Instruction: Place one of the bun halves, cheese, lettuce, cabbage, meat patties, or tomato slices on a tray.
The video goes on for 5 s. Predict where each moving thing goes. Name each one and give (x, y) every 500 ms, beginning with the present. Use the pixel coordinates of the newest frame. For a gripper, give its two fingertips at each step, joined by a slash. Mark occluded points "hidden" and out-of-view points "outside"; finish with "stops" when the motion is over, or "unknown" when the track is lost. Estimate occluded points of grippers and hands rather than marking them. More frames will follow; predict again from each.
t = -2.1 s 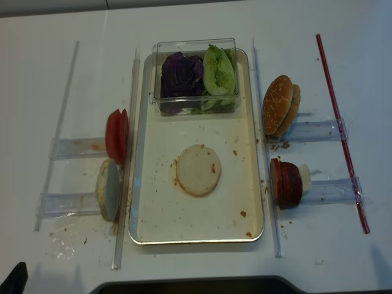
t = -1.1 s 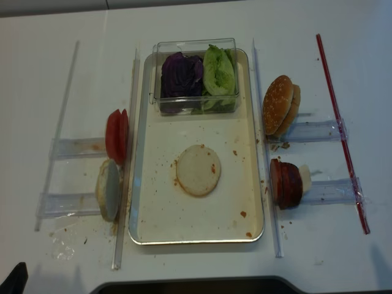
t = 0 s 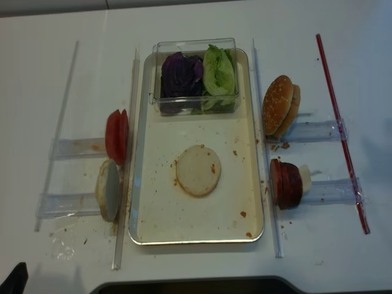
right gripper: outside (326, 31)/(361, 17) (243, 38)/(279, 17) (214, 56)/(246, 38) (208, 70)/(236, 52) (205, 84)/(230, 63) (206, 86)/(232, 65) (208, 87)/(232, 68) (210, 87)/(228, 73) (217, 84)/(222, 80) (218, 74)/(222, 70)

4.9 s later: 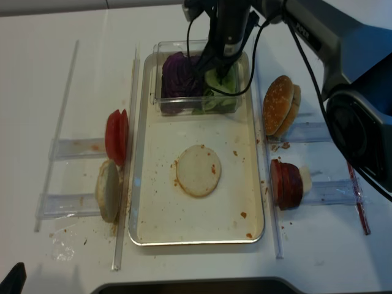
green lettuce leaf: (221, 76) (216, 58) (211, 48) (196, 90) (205, 151) (203, 161) (202, 170) (201, 175) (202, 172) (202, 170) (201, 168)
right gripper: (219, 80)/(224, 77) (214, 53)/(218, 50) (210, 40)/(214, 37) (194, 81)/(198, 78) (203, 138)/(207, 135) (200, 151)/(205, 148) (198, 162)/(203, 159) (197, 169)/(202, 166) (189, 172)/(208, 155) (177, 155)/(205, 131) (164, 124)/(195, 100)

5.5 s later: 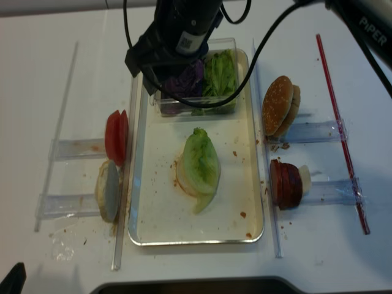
right gripper: (151, 95)/(185, 71) (197, 51)/(226, 36) outside (358, 3)/(389, 0) (367, 22)/(391, 13) (384, 68)/(391, 57) outside outside outside outside outside

